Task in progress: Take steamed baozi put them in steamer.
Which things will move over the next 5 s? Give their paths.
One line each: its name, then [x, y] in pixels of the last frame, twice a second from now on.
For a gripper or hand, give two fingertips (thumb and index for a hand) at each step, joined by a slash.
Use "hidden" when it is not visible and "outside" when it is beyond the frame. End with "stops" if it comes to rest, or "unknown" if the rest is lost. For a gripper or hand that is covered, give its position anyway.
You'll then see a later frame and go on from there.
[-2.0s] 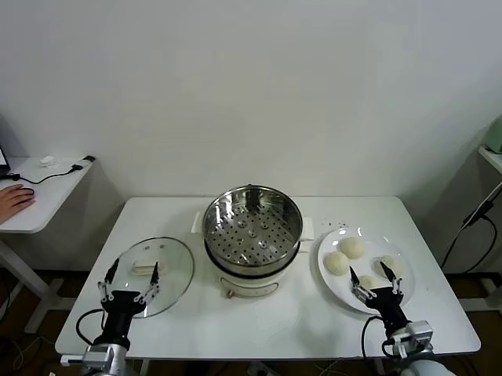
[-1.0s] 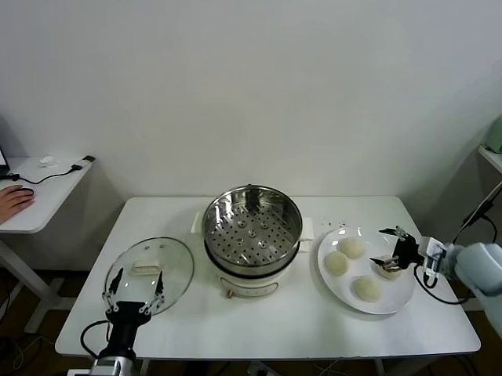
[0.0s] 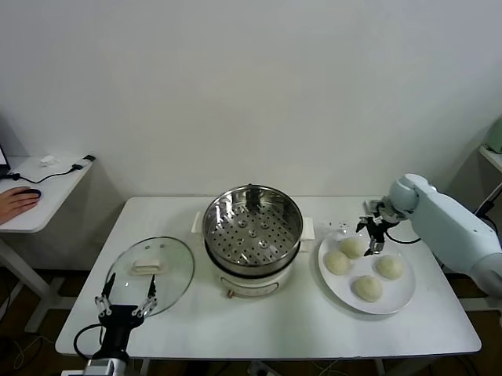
white steamed baozi: [352, 248] [352, 248] [351, 246] [322, 221] [294, 195] [272, 189] [260, 212] stops
robot's left gripper: [113, 274]/[151, 276] [114, 275]/[151, 276] [113, 276]/[151, 278] [114, 279]/[152, 281] [117, 281]/[155, 282] [117, 283]/[154, 284] [117, 284]/[155, 285] [117, 284]/[154, 285] [114, 284]/[153, 286] [113, 285]/[152, 286] [109, 290]/[148, 290]
robot's right gripper: [356, 232]/[363, 256] [352, 237]/[359, 259] [353, 240]/[357, 255] [344, 208]/[354, 223] [289, 172]/[306, 182] [252, 193]/[272, 197] [250, 213]/[268, 215] [246, 208]/[273, 212] [257, 181]/[284, 193] [327, 177]/[337, 205] [355, 229]/[362, 256]

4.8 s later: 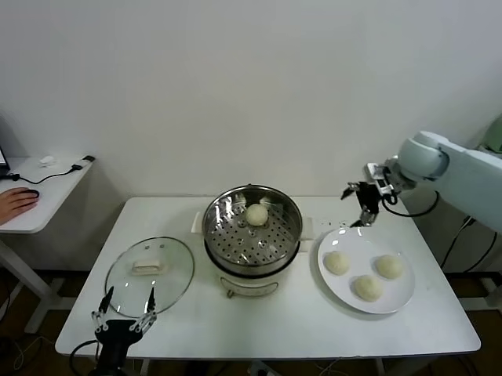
white steamed baozi: [336, 263] [336, 263] [336, 262] [335, 261] [333, 230] [307, 192] [258, 193] [236, 214] [234, 222] [233, 229] [232, 232]
robot's left gripper: [111, 288]/[150, 288] [109, 292]/[148, 292] [108, 295]/[147, 295] [109, 296]/[148, 296] [111, 296]/[150, 296] [115, 295]/[154, 296] [114, 299]/[153, 300] [115, 299]/[154, 299] [114, 299]/[153, 300] [116, 299]/[154, 300] [120, 298]/[158, 300]
robot's right gripper: [351, 211]/[358, 239] [347, 244]/[353, 270] [339, 251]/[343, 275] [338, 253]/[341, 271] [342, 221]/[344, 238] [300, 174]/[301, 191] [251, 190]/[251, 207] [236, 218]/[236, 236] [236, 219]/[235, 244] [260, 197]/[262, 223] [327, 214]/[333, 241]

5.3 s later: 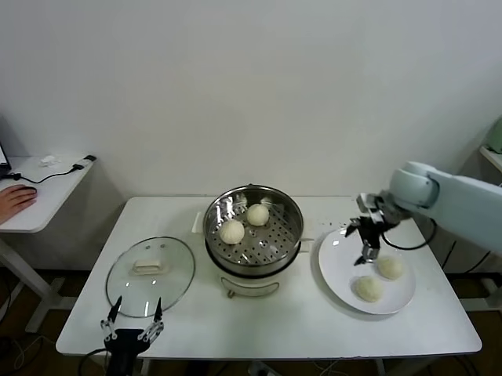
white steamed baozi: [368, 288] [368, 288] [368, 288] [367, 284] [357, 256] [318, 193] [289, 220] [260, 246] [254, 253] stops
robot's left gripper: [120, 297]/[158, 298] [119, 301]/[157, 302] [119, 302]/[157, 303] [120, 303]/[158, 304] [121, 304]/[158, 305] [126, 301]/[164, 303] [126, 299]/[164, 302] [128, 298]/[165, 302] stops
robot's right gripper: [355, 244]/[362, 272] [371, 267]/[379, 295] [369, 275]/[376, 300] [369, 278]/[374, 296] [359, 239]/[368, 255] [301, 186]/[320, 195] [253, 220]/[273, 221] [245, 249]/[265, 248] [241, 254]/[271, 251] [253, 223]/[284, 227] [309, 177]/[325, 203]

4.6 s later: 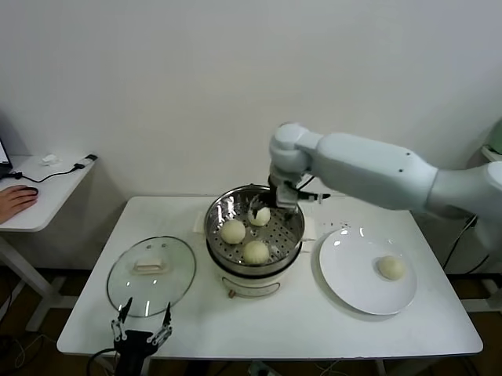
white steamed baozi: [389, 267] [389, 267] [389, 267] [389, 267] [388, 266] [389, 266] [359, 239] [323, 206] [289, 195] [274, 217] [278, 231]
robot's left gripper: [130, 298]/[167, 303] [131, 299]/[168, 304] [131, 299]/[168, 304] [132, 301]/[168, 306] [132, 303]/[168, 308] [131, 306]/[168, 311] [132, 305]/[169, 310] [140, 301]/[176, 306] [145, 300]/[181, 306] [143, 304]/[179, 310] [142, 304]/[177, 310]
robot's right gripper: [259, 209]/[289, 217] [327, 182]/[339, 209] [378, 233]/[384, 259] [397, 251]/[403, 277] [391, 254]/[395, 278] [392, 258]/[395, 275] [387, 246]/[389, 262] [337, 190]/[338, 206] [285, 187]/[287, 203] [278, 215]/[280, 231] [283, 225]/[285, 242]

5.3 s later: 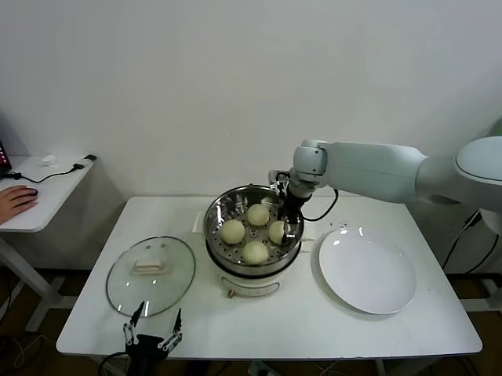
glass lid with white handle: [150, 277] [150, 277] [150, 277] [150, 277] [150, 277] [150, 277] [151, 277] [152, 276] [153, 272] [146, 269] [122, 260]
human hand: [26, 186]/[36, 192] [27, 186]/[37, 191] [27, 186]/[36, 191] [27, 186]/[37, 192] [25, 184]/[34, 190] [21, 182]/[29, 188] [17, 180]/[22, 187] [12, 177]/[16, 184] [8, 171]/[12, 177] stops
robot's left gripper: [142, 303]/[178, 309] [141, 302]/[177, 308] [135, 295]/[172, 301] [126, 288]/[164, 294] [119, 272]/[152, 287] [131, 262]/[142, 281] [140, 255]/[144, 273] [140, 243]/[144, 260] [147, 244]/[150, 253] [146, 248]/[147, 249] [119, 235]/[120, 237]
robot's right gripper: [282, 218]/[285, 242] [282, 195]/[284, 220] [293, 173]/[289, 201] [311, 167]/[294, 190] [343, 192]/[318, 207] [377, 229]/[349, 237] [394, 243]/[365, 249] [407, 250]/[377, 255] [410, 254]/[380, 259] [414, 254]/[384, 260] [417, 250]/[387, 256]

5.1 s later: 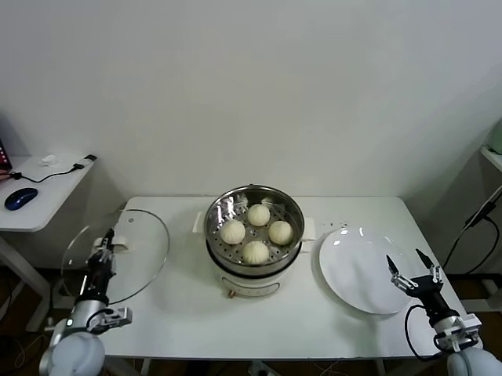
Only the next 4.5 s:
glass lid with white handle: [115, 258] [128, 232] [188, 220] [236, 222] [258, 224] [255, 225] stops
human hand: [5, 172]/[9, 176] [6, 171]/[10, 176] [5, 172]/[10, 177] [5, 172]/[10, 176] [4, 172]/[9, 176] [7, 174]/[12, 178] [21, 180]/[29, 185] [28, 184]/[39, 190] [25, 187]/[37, 191] [23, 188]/[35, 191]
robot's left gripper: [112, 232]/[113, 233] [117, 203]/[118, 205] [179, 190]/[180, 192] [232, 192]/[232, 194] [253, 194]/[253, 196] [249, 195]/[250, 197] [251, 197]/[251, 199] [253, 197]/[253, 200] [253, 195]/[253, 202] [240, 192]/[242, 214]
robot's right gripper: [418, 249]/[388, 254] [414, 244]/[384, 250] [413, 243]/[383, 249] [418, 245]/[388, 251] [423, 249]/[393, 254] [424, 251]/[393, 256] [425, 252]/[395, 257] stops

